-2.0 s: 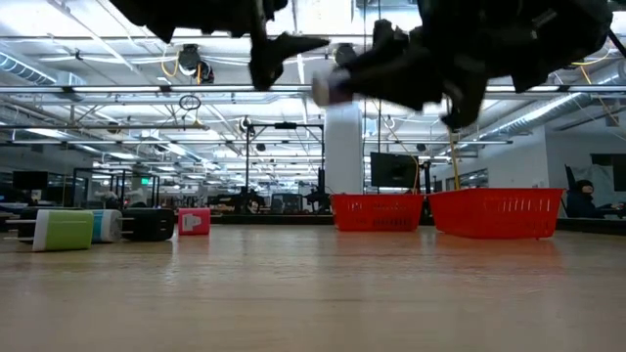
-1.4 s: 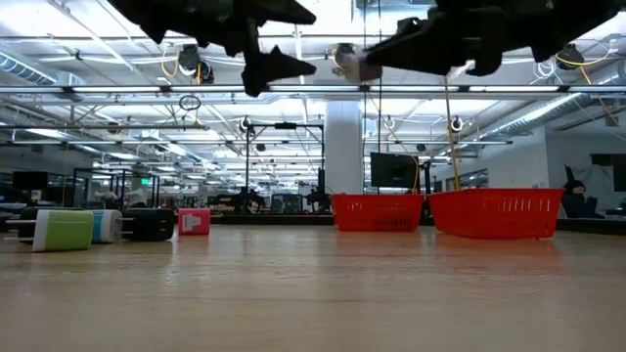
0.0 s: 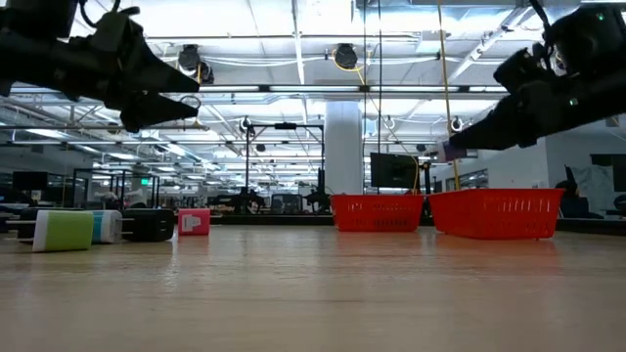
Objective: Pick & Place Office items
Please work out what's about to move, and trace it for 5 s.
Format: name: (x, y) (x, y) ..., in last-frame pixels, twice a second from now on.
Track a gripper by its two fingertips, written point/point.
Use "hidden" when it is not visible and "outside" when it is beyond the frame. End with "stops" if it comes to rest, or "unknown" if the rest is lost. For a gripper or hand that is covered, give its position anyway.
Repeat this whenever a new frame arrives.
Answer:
purple and white charger: (452, 152) (455, 165) (461, 182) hidden hidden hidden hidden hidden hidden hidden hidden
robot's left gripper: (200, 109)/(201, 84) (200, 112)/(200, 84) (200, 110)/(199, 84) (200, 110)/(199, 82) (200, 110)/(199, 83) (200, 110)/(199, 83) (200, 110)/(199, 82) (199, 113)/(201, 77) (199, 120)/(202, 83) (209, 158)/(217, 133) (197, 177)/(205, 172)
robot's right gripper: (451, 138)/(449, 141) (460, 169)/(459, 170) (468, 185)/(467, 185) (470, 190)/(470, 189) (470, 189)/(470, 189) (469, 188)/(470, 188) (451, 146)/(450, 151) (482, 40)/(459, 63) (502, 24)/(475, 48) (503, 26)/(476, 48) (503, 39)/(475, 60)

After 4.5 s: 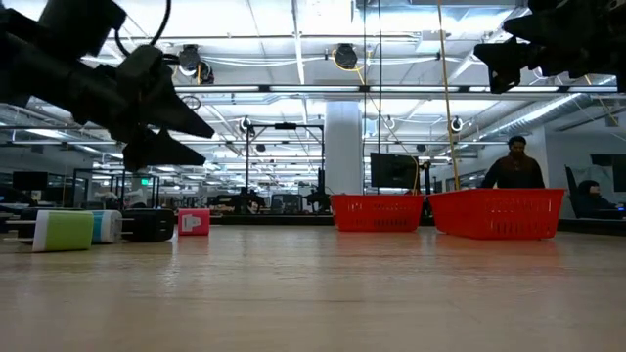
pink charger: (194, 221) (194, 221) (194, 221) (195, 220) (201, 216) (208, 212) (233, 172) (279, 93) (288, 66) (322, 56) (344, 68)
robot's left gripper: (209, 158)/(217, 133) (197, 177)/(205, 172) (182, 223)/(190, 231) (191, 221)/(196, 232) (193, 222)/(197, 230) (192, 224)/(196, 231) (240, 179)/(249, 171) (283, 104)/(288, 82) (290, 79)/(293, 52) (323, 73)/(328, 43) (341, 83)/(346, 53)
robot's right gripper: (503, 26)/(476, 48) (503, 39)/(475, 60) (503, 40)/(476, 60) (503, 41)/(476, 61) (503, 42)/(475, 62) (501, 46)/(474, 66) (481, 69)/(462, 84) (446, 92)/(433, 101) (412, 80)/(402, 82) (366, 73)/(357, 65) (360, 61)/(343, 50)

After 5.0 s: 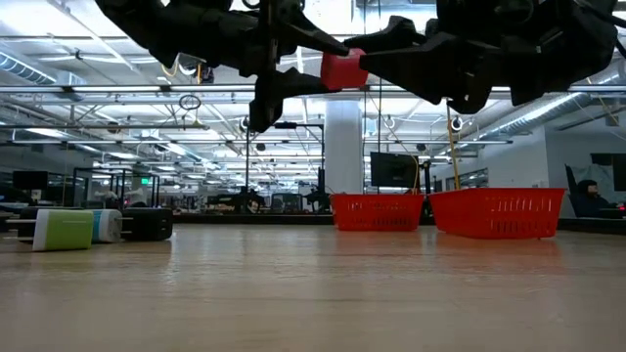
pink charger: (344, 68) (340, 117) (336, 166) (332, 214) (329, 231) (328, 230) (306, 228) (256, 225) (241, 224) (229, 226) (228, 213)
robot's left gripper: (341, 83)/(346, 53) (342, 83)/(347, 51) (342, 87)/(349, 49) (344, 65)/(344, 63) (340, 76)/(341, 70) (322, 164)/(334, 136) (309, 237)/(324, 232) (274, 249)/(283, 250) (243, 228)/(247, 227) (219, 234)/(221, 238) (235, 231)/(236, 234)
robot's right gripper: (360, 61)/(343, 50) (357, 62)/(344, 54) (351, 67)/(351, 67) (351, 84)/(351, 84) (352, 108)/(351, 108) (370, 31)/(368, 35) (370, 49)/(368, 52) (373, 63)/(370, 65) stops

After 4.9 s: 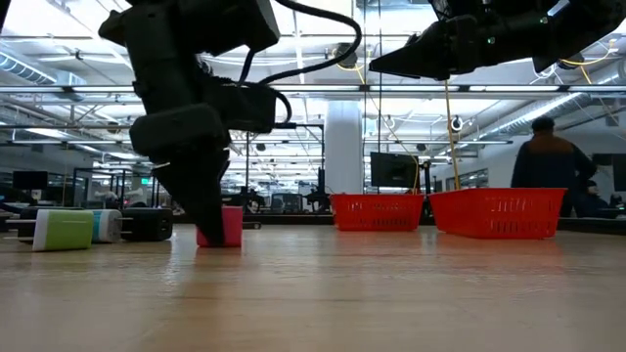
pink charger: (219, 227) (263, 160) (306, 93) (334, 55) (338, 59) (354, 73) (390, 102) (434, 145) (460, 185) hidden hidden
robot's left gripper: (226, 234)/(226, 238) (297, 129)/(304, 114) (331, 78)/(337, 54) (338, 70)/(343, 44) (341, 63)/(347, 34) (343, 32)/outside (274, 4)/outside (239, 73)/(242, 37) (236, 86)/(242, 48) stops
robot's right gripper: (373, 65)/(370, 67) (394, 77)/(374, 74) (349, 58)/(334, 48) (342, 50)/(328, 41) (345, 46)/(333, 39) (346, 72)/(334, 65) (380, 81)/(371, 80) (444, 142)/(442, 143) (459, 191)/(456, 189) (460, 210)/(456, 207) (456, 211)/(452, 208)

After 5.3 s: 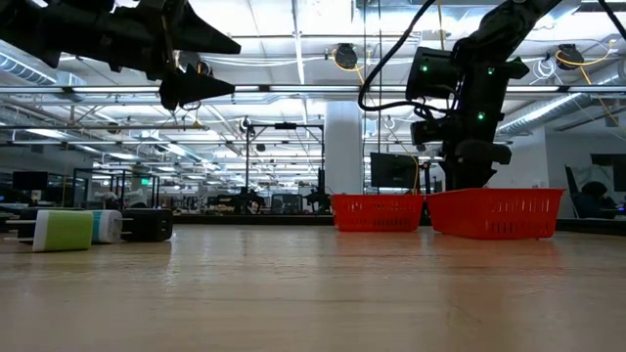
green and white charger: (63, 231) (63, 231) (63, 231) (63, 231) (63, 231) (63, 231) (63, 231) (63, 231) (84, 229) (134, 230) (146, 231)
blue and white charger: (99, 226) (99, 226) (99, 226) (99, 226) (99, 226) (99, 226) (99, 226) (99, 226) (100, 226) (148, 227) (177, 227)
black charger with white band: (47, 225) (47, 225) (47, 225) (47, 225) (47, 225) (47, 225) (47, 225) (47, 225) (38, 227) (56, 228) (71, 227)
robot's left gripper: (236, 87)/(242, 48) (236, 86)/(242, 48) (237, 86)/(242, 48) (236, 89)/(243, 44) (236, 106)/(241, 60) (143, 191)/(152, 175) (11, 184)/(27, 201) outside/(27, 209) outside (99, 229)/(94, 218) (150, 207)/(121, 223)
robot's right gripper: (454, 210)/(450, 207) (452, 193)/(447, 190) (447, 116)/(446, 124) (433, 22)/(418, 42) (432, 31)/(417, 49) stops

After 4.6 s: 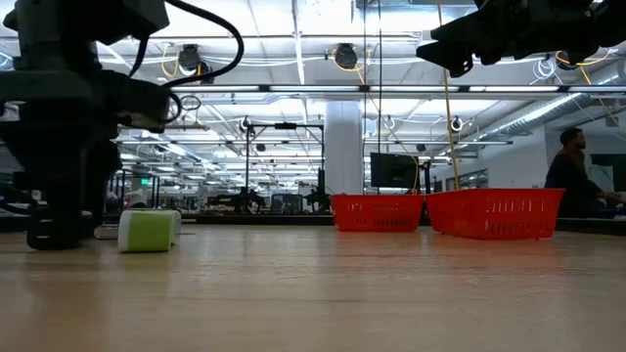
green and white charger: (146, 231) (146, 231) (146, 231) (146, 231) (146, 231) (146, 231) (146, 231) (156, 231) (163, 232) stops
blue and white charger: (159, 227) (182, 227) (191, 227) (191, 227) (191, 227) (191, 227) (194, 228) (199, 228) stops
black charger with white band: (61, 228) (73, 227) (78, 227) stops
robot's left gripper: (99, 229)/(77, 224) (168, 195)/(157, 211) (181, 172)/(144, 180) (128, 200)/(57, 217) (126, 227)/(79, 249) (139, 223)/(80, 249) (144, 226)/(101, 244) (145, 229)/(128, 230) (87, 240)/(6, 257) (75, 243)/outside (82, 246)/(47, 252)

